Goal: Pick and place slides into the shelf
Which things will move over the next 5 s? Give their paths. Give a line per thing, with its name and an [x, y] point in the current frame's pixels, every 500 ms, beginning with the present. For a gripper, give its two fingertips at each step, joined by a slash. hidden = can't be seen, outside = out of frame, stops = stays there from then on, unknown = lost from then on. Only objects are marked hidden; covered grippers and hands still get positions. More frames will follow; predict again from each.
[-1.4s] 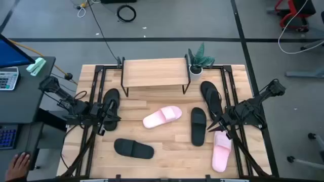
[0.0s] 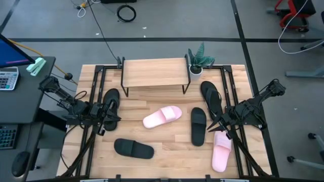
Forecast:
robot's left gripper: [121, 119]/[120, 120] [121, 119]/[120, 120] [121, 119]/[120, 120] [121, 120]/[120, 121] [120, 116]/[118, 122] [129, 107]/[129, 113] [142, 116]/[141, 121] [143, 117]/[143, 122] [143, 116]/[143, 121] [143, 115]/[143, 120] [144, 109]/[144, 114]
robot's right gripper: [208, 132]/[207, 130] [208, 132]/[207, 130] [208, 132]/[207, 130] [208, 132]/[207, 130] [208, 132]/[207, 130] [208, 132]/[207, 130] [208, 132]/[207, 130] [222, 122]/[220, 120] [210, 130]/[208, 127] [175, 143]/[174, 140] [178, 115]/[178, 112]

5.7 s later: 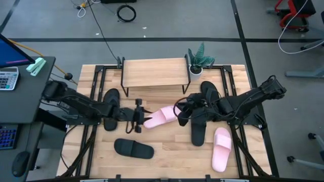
pink slide sandal: [163, 117] [164, 117] [167, 116] [169, 115] [169, 113] [168, 115] [157, 112] [140, 89] [133, 76] [132, 72] [132, 70]
robot's left gripper: [154, 112]/[154, 117] [166, 109]/[165, 115] [173, 108]/[172, 113] [172, 106]/[172, 109] [168, 103]/[169, 107] [169, 105]/[169, 105] [160, 107]/[160, 107] [130, 70]/[130, 71] [129, 63]/[129, 63] stops

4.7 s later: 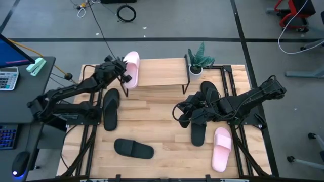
robot's left gripper: [127, 61]/[127, 61] [129, 61]/[130, 62] [126, 59]/[129, 61] [126, 58]/[129, 61] [124, 57]/[129, 61] [127, 60]/[131, 64] [127, 60]/[129, 62] [133, 62]/[133, 62] [128, 62]/[128, 62] [125, 62]/[128, 65] [130, 65]/[134, 69]

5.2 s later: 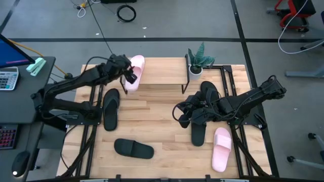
robot's left gripper: [131, 62]/[135, 66] [142, 81]/[143, 81] [150, 74]/[151, 74] [145, 66]/[146, 67] [146, 67]/[146, 67] [148, 83]/[148, 84] [150, 84]/[150, 84] [146, 82]/[146, 82] [149, 80]/[149, 80] [133, 91]/[133, 91] [122, 99]/[122, 99]
robot's right gripper: [177, 106]/[178, 104] [177, 106]/[178, 105] [177, 106]/[178, 105] [177, 106]/[178, 104] [177, 106]/[178, 104] [176, 106]/[178, 105] [176, 107]/[178, 106] [176, 108]/[178, 106] [176, 109]/[178, 108] [180, 138]/[181, 136] [185, 146]/[186, 144]

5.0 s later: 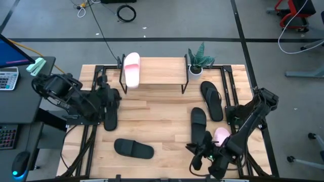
pink slide sandal: [221, 149] [221, 149] [221, 149] [221, 149] [221, 148] [221, 146] [209, 148] [184, 135] [163, 91] [149, 69] [147, 66]
robot's left gripper: [122, 99]/[122, 99] [120, 100]/[120, 100] [119, 99]/[119, 100] [119, 99]/[119, 99] [119, 99]/[119, 99] [119, 99]/[119, 100] [119, 99]/[119, 100] [122, 97]/[122, 98] [122, 92]/[122, 92] [118, 79]/[118, 79] [117, 76]/[118, 77]
robot's right gripper: [185, 146]/[186, 144] [191, 156]/[191, 155] [215, 157]/[215, 156] [217, 148]/[219, 145] [219, 146]/[221, 143] [220, 136]/[222, 133] [214, 140]/[214, 140] [178, 130]/[178, 129] [159, 77]/[159, 76] [150, 60]/[150, 60] [146, 58]/[146, 57]

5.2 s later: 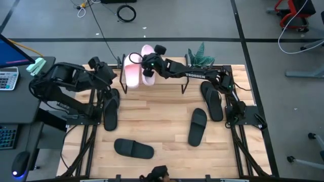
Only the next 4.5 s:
pink slide sandal: [148, 65] [149, 67] [151, 69] [151, 71] [148, 72] [149, 67] [152, 71] stops
robot's left gripper: [117, 75]/[118, 76] [117, 75]/[118, 75] [117, 75]/[118, 75] [117, 75]/[117, 75] [117, 75]/[117, 75] [117, 75]/[117, 76] [118, 80]/[118, 81] [120, 82]/[120, 82] [150, 97]/[150, 97] [156, 91]/[156, 91]
robot's right gripper: [149, 55]/[149, 54] [149, 58]/[150, 56] [147, 63]/[149, 60] [149, 67]/[151, 64] [150, 66]/[152, 63] [148, 58]/[150, 55] [149, 64]/[150, 61] [150, 68]/[152, 65] [148, 64]/[150, 62] [147, 65]/[149, 62]

